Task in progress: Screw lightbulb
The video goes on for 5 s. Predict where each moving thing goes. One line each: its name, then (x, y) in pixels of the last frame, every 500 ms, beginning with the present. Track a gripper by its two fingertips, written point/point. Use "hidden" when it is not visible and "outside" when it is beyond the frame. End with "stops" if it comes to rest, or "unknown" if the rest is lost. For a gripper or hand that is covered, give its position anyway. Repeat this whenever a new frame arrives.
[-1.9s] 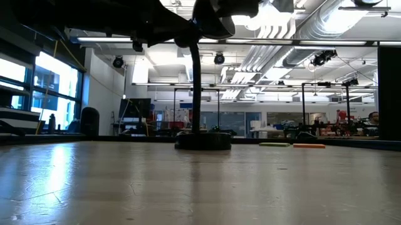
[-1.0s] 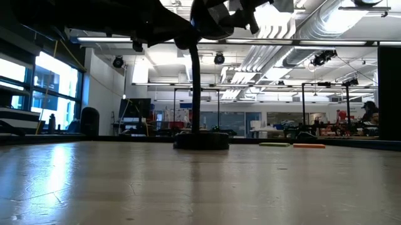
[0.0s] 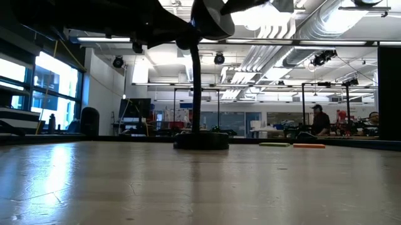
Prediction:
black gooseneck desk lamp: (202, 74) (205, 73) (208, 73) (210, 66) (201, 60) (196, 61) (198, 61) (200, 62) (203, 62) (206, 62) (208, 63)
robot's left gripper: (184, 34)/(189, 27) (182, 69)/(190, 66) (202, 68)/(209, 68) (215, 55)/(217, 55) (200, 39)/(202, 38) (197, 41)/(199, 40) (200, 40)/(202, 40) (203, 40)/(205, 39) (208, 46)/(210, 45) stops
robot's right gripper: (222, 12)/(229, 8) outside outside outside outside outside outside outside outside outside outside

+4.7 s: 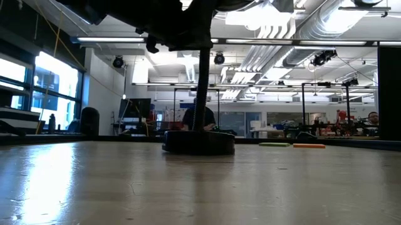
robot's right gripper: outside outside outside outside outside outside outside outside (228, 3)/outside (231, 1)/outside outside

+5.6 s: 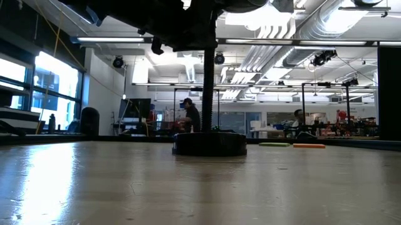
robot's right gripper: outside outside outside outside (235, 4)/outside (235, 0)/outside outside outside outside outside (239, 5)/outside

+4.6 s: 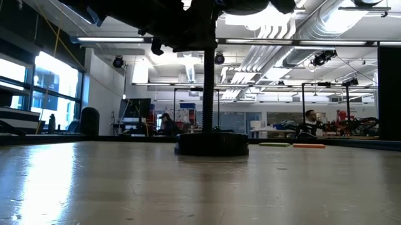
black gooseneck desk lamp: (215, 64) (212, 65) (209, 65) (209, 65) (209, 65) (209, 65) (208, 64) (205, 64) (200, 67) (196, 72) (194, 74)
white light bulb: hidden hidden hidden hidden hidden hidden hidden hidden hidden (315, 55) (292, 87)
robot's left gripper: (212, 51)/(214, 50) (209, 50)/(211, 49) (205, 51)/(208, 50) (204, 51)/(207, 51) (205, 51)/(207, 50) (205, 49)/(208, 49) (206, 49)/(208, 48) (202, 46)/(204, 46) (194, 60)/(196, 60) (195, 76)/(196, 76) (184, 86)/(185, 84)
robot's right gripper: (232, 1)/outside (238, 3)/outside outside outside outside outside outside outside (330, 3)/outside (322, 53)/(316, 41) (296, 76)/(282, 76)

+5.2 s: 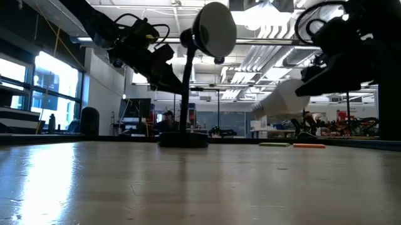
white light bulb: (283, 100) (291, 115) (289, 131) (288, 137) (287, 137) stops
robot's left gripper: (182, 90)/(185, 88) (174, 98)/(176, 96) (156, 95)/(158, 93) (152, 87)/(156, 85) (150, 81)/(154, 78) (147, 75)/(151, 72) (138, 54)/(137, 43) (141, 47)/(138, 37) (135, 53)/(133, 44) (129, 58)/(127, 50) (122, 57)/(122, 52)
robot's right gripper: (293, 89)/(281, 91) (301, 108)/(287, 110) (302, 128)/(288, 127) (297, 138)/(289, 134) (295, 134)/(289, 129) (311, 121)/(306, 119) (311, 63)/(297, 76) (344, 2)/(323, 24) (361, 2)/(336, 27) (351, 11)/(326, 35) (345, 7)/(322, 30)

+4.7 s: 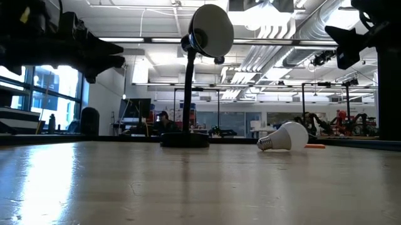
robot's left gripper: (126, 59)/(124, 51) (120, 53)/(120, 49) (113, 55)/(112, 51) (104, 56)/(103, 53) (106, 57)/(105, 54) (106, 57)/(105, 54) (106, 56)/(105, 53) (107, 61)/(106, 58) (108, 66)/(106, 63) (94, 49)/(89, 46) (95, 50)/(89, 47)
robot's right gripper: (350, 6)/(325, 30) (345, 7)/(322, 30) (331, 34)/(320, 45) (315, 53)/(315, 53) (314, 60)/(314, 60) stops

